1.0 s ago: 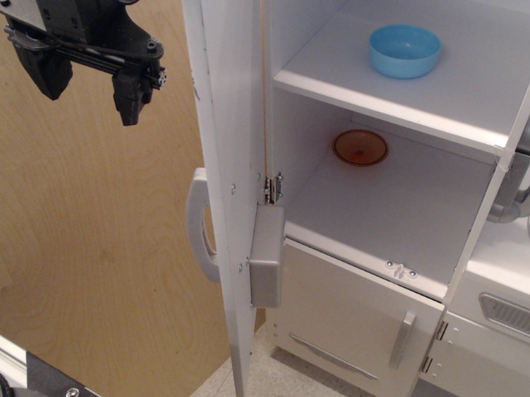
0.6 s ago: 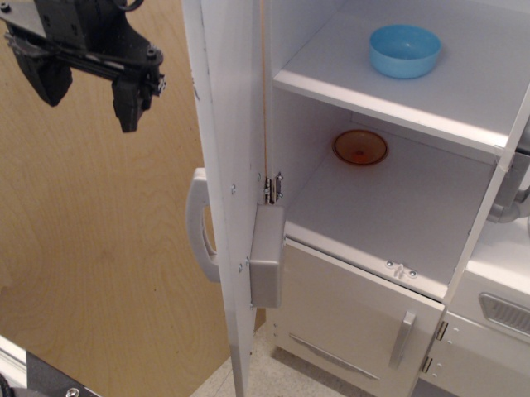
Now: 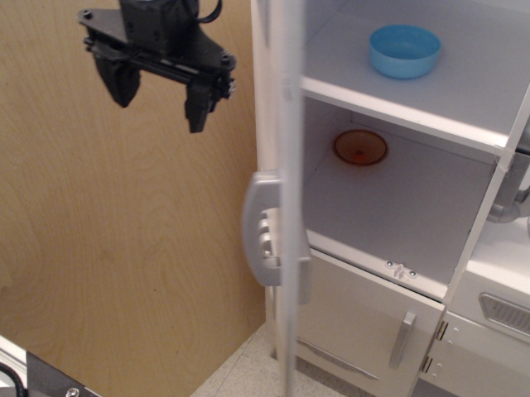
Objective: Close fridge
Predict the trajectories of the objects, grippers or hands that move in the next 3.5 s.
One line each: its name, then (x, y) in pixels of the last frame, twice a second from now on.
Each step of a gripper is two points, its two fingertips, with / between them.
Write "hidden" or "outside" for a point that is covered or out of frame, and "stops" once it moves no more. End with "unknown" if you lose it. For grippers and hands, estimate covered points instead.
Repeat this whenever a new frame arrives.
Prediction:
white fridge door: (278, 174) (324, 164) (349, 157) (366, 148) (383, 139) stops
black robot gripper: (124, 107)/(196, 131) (195, 86)/(266, 107) (243, 68)/(313, 86) (274, 66)/(342, 81) (304, 64)/(372, 77) (321, 56)/(389, 66) (323, 61)/(389, 72) (287, 80)/(354, 99)

